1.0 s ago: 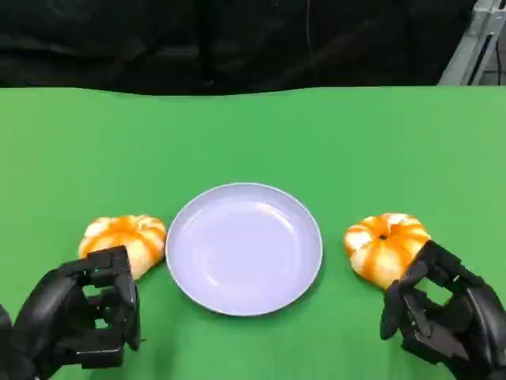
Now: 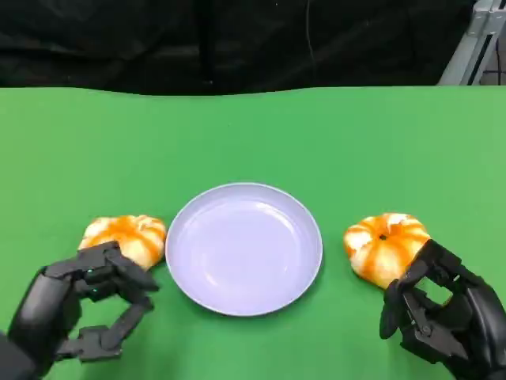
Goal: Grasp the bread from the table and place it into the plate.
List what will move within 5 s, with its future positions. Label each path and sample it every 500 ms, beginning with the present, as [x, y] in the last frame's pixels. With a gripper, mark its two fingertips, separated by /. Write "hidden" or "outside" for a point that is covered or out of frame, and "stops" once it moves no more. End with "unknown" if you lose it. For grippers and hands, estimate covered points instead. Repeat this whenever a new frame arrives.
orange-striped round bread: [123, 248] [123, 248] [123, 248] [123, 248] [123, 248] [125, 248] [126, 248] [126, 247] [124, 243] [130, 215] [164, 201]
left gripper: [147, 305]/[157, 287] [133, 298]/[133, 196] [130, 281]/[128, 188] [130, 281]/[133, 196] [129, 280]/[134, 204] [129, 280]/[134, 217] [131, 279]/[135, 223] [130, 275]/[136, 225] [127, 269]/[131, 224] [131, 244]/[133, 197] [160, 235]/[166, 183]

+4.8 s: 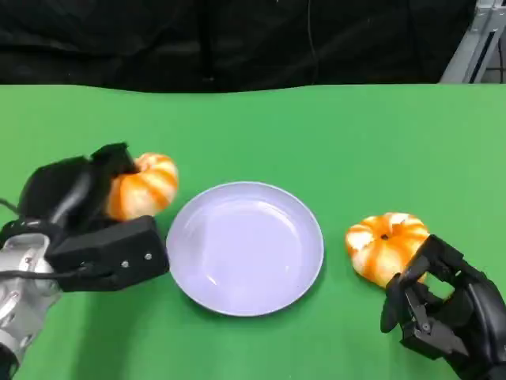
orange-striped round bread: [138, 189] [205, 219] [238, 233] [238, 223] [245, 221] [245, 214] [246, 205] [256, 200] stops
left gripper: [137, 222]/[138, 171] [196, 254]/[208, 202] [219, 270]/[245, 216] [212, 277]/[246, 207] [235, 279]/[252, 206] [238, 268]/[251, 209] [236, 252]/[249, 209] [234, 236]/[245, 209] [191, 237]/[212, 229] [143, 284]/[156, 288] [118, 307]/[127, 333]

